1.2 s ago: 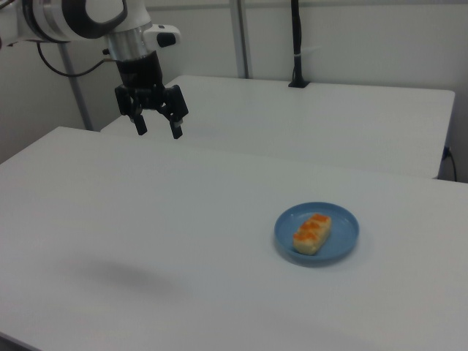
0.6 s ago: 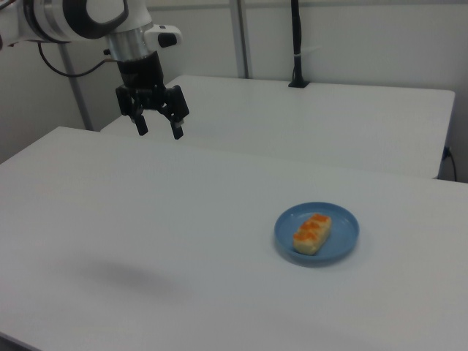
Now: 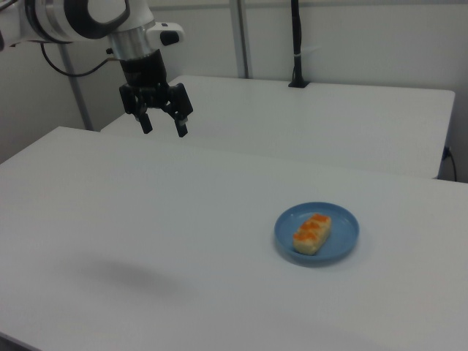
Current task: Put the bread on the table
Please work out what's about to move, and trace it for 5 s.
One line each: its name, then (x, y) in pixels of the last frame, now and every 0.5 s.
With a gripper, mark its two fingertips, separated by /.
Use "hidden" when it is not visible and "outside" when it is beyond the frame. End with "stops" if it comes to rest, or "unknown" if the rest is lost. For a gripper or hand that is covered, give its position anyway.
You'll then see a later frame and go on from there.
small golden bread loaf: (312, 234) (312, 234) (312, 234) (312, 234) (313, 233) (315, 232) (316, 231) (287, 215) (249, 196) (221, 190) (212, 200)
gripper: (182, 135)/(150, 132) (207, 133)/(175, 130) (259, 165)/(232, 153) (306, 202)/(279, 187) (322, 231)/(293, 221) (325, 241)/(297, 231) (325, 241)/(304, 233) (312, 222)/(307, 220) (253, 186)/(248, 184) (218, 193)/(212, 192) (215, 208)/(208, 206)

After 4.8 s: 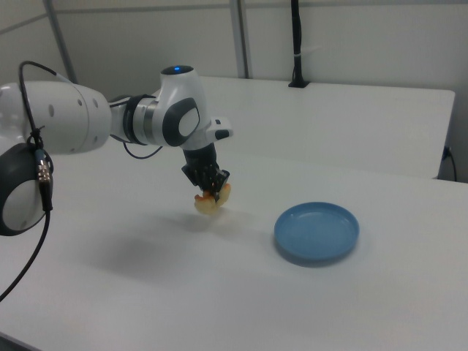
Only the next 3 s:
small golden bread loaf: (213, 198) (211, 203) (210, 208) stops
gripper: (215, 200)/(210, 199) (219, 209)/(203, 205) (226, 200)/(199, 195) (215, 164)/(190, 156) (191, 136)/(167, 125) (181, 135)/(154, 125) (191, 135)/(160, 128)

